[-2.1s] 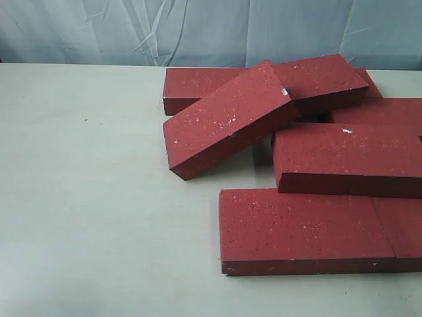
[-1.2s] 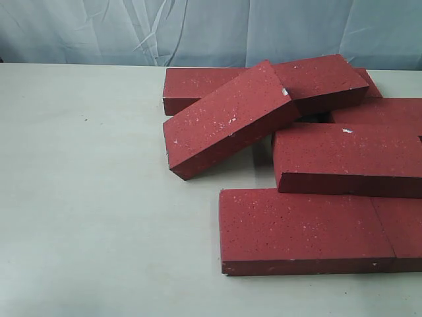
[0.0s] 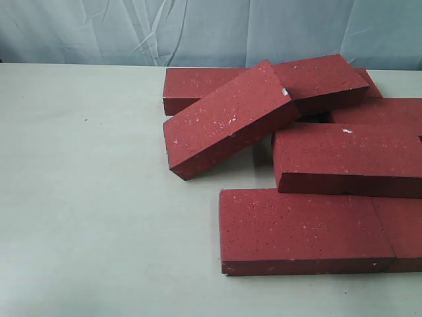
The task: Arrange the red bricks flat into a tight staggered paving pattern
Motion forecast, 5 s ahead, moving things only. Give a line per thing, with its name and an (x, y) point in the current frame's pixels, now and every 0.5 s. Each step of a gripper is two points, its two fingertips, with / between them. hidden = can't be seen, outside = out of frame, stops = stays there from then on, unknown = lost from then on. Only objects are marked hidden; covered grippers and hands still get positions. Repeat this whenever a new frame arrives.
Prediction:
red brick: (231, 120) (231, 120) (231, 120) (231, 120) (231, 120) (231, 120) (231, 120) (200, 134) (163, 149) (151, 151) (150, 151)
robot's right gripper: outside outside outside outside (404, 99)/(404, 99) (360, 78)/(360, 78) (307, 61)/(307, 61) (277, 92)/(277, 92) (218, 126)/(218, 126) (210, 125)/(210, 125) (199, 104)/(199, 104)

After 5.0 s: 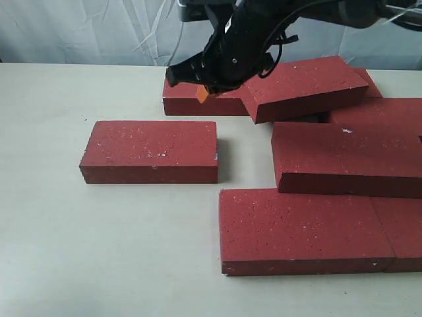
red brick: (352, 159) (352, 159) (352, 159) (351, 159) (356, 168) (368, 184) (375, 192) stops
robot's right gripper: (200, 101)/(200, 101) (268, 90)/(268, 90) (373, 98)/(373, 98) (345, 116)/(345, 116) (315, 128)/(315, 128) (337, 150)/(337, 150) (321, 134)/(321, 134) (320, 114)/(320, 114) (321, 87)/(321, 87) (320, 82)/(320, 82) (342, 77)/(342, 77)

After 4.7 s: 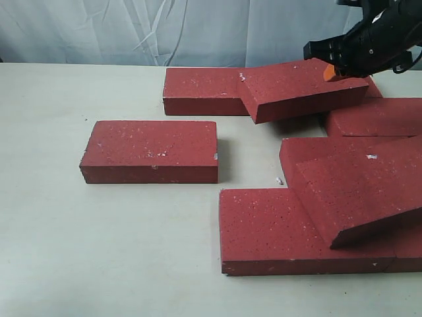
red brick: (150, 151) (150, 151) (150, 151) (150, 151) (150, 151) (150, 151) (150, 151) (142, 154) (127, 158) (88, 168) (60, 174)
red brick: (303, 89) (303, 89) (303, 89) (303, 89) (303, 89) (303, 89) (303, 89) (284, 90) (253, 93) (208, 99) (178, 107)
robot's right gripper: (327, 79)/(327, 79) (350, 76)/(350, 76) (374, 75)/(374, 75) (374, 76)/(374, 76) (371, 76)/(371, 76) (364, 75)/(364, 75) (368, 64)/(368, 64) (365, 78)/(365, 78) (313, 86)/(313, 86) (267, 102)/(267, 102) (237, 119)/(237, 119)

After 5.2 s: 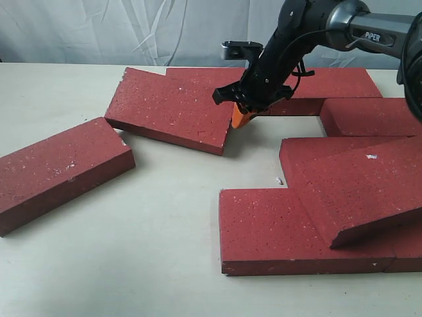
red brick: (55, 174) (54, 174) (54, 174) (54, 174) (54, 174) (54, 174) (54, 174) (53, 179) (50, 191) (48, 200) (48, 200)
robot's left gripper: outside outside outside outside outside (49, 54)/(49, 54) (85, 88)/(86, 88) (76, 105)/(76, 105) (82, 138)/(82, 138) (77, 132)/(77, 132) (83, 93)/(83, 93)
robot's right gripper: (234, 126)/(234, 126) (229, 120)/(229, 120) (230, 106)/(230, 106) (230, 107)/(230, 107) (233, 109)/(233, 109) (239, 93)/(239, 93) (238, 91)/(238, 91) (236, 103)/(236, 103) (230, 103)/(230, 103) (233, 102)/(233, 102) (244, 101)/(244, 101)

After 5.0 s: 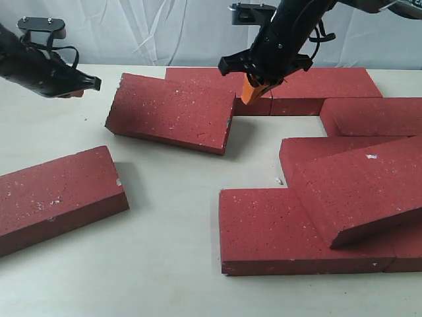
red brick: (171, 114) (171, 114) (167, 119) (167, 128) (169, 133) stops
robot's left gripper: (83, 93)/(83, 93) (101, 110)/(101, 110) (110, 131)/(111, 131) (105, 147)/(105, 147) (96, 147)/(96, 147) (78, 135)/(79, 135) (55, 115)/(55, 115) (33, 79)/(33, 79) (47, 97)/(47, 97) (78, 127)/(79, 126) (101, 139)/(102, 139)
robot's right gripper: (244, 101)/(244, 101) (240, 114)/(240, 114) (226, 127)/(226, 127) (231, 131)/(231, 131) (245, 123)/(245, 123) (259, 88)/(259, 88) (235, 91)/(235, 91) (217, 96)/(217, 96) (208, 108)/(208, 108) (200, 145)/(200, 145) (198, 152)/(198, 152)

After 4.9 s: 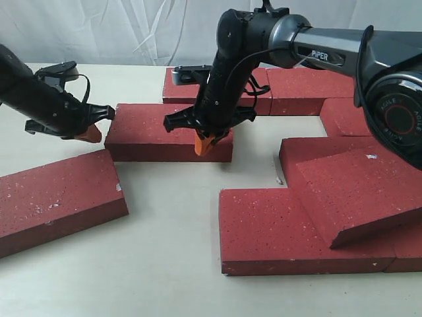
red brick: (170, 132) (173, 129) (171, 127) (175, 126) (200, 127) (218, 126) (236, 127) (246, 128) stops
robot's left gripper: (100, 138)/(100, 138) (109, 137)/(109, 137) (108, 126)/(109, 126) (112, 138)/(113, 138) (141, 138)/(142, 138) (156, 134)/(156, 134) (176, 132)/(176, 132) (186, 138)/(186, 138) (177, 146)/(177, 146) (166, 143)/(166, 143) (165, 133)/(166, 133)
robot's right gripper: (197, 154)/(197, 154) (201, 147)/(201, 147) (200, 146)/(200, 146) (190, 143)/(190, 143) (169, 106)/(169, 106) (169, 107)/(169, 107) (169, 108)/(169, 108) (176, 111)/(176, 111) (217, 96)/(217, 96) (279, 77)/(279, 77) (373, 108)/(373, 108)

